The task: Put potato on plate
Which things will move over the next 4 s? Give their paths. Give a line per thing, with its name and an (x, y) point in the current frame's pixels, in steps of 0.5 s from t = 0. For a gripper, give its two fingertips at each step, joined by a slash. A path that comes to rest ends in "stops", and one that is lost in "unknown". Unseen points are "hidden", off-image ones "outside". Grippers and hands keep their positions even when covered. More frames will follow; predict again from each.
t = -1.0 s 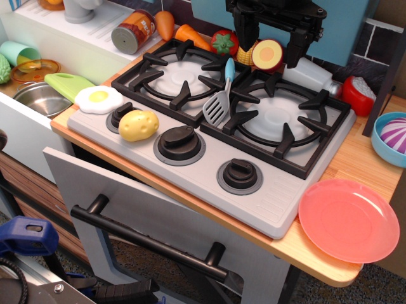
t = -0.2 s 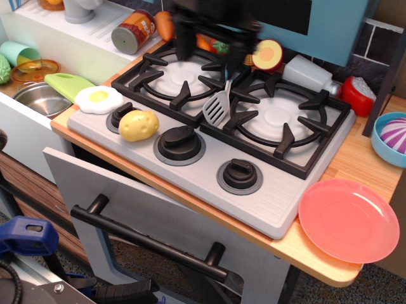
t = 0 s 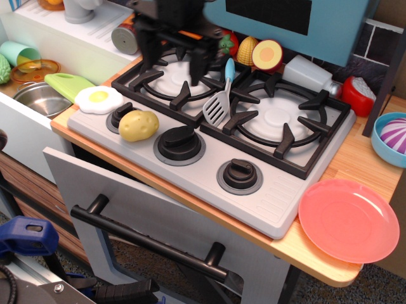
yellow toy potato: (138, 125) (138, 125) (138, 125) (139, 126) (145, 126) (146, 125) (138, 117) (185, 98) (287, 132)
black robot gripper: (148, 68)/(195, 85) (102, 92)/(144, 111) (96, 108)/(136, 125) (109, 119)/(147, 135) (122, 130)/(159, 144) (126, 130)/(159, 143) (117, 123)/(150, 136) (161, 104)/(201, 120) (261, 139)/(308, 155)

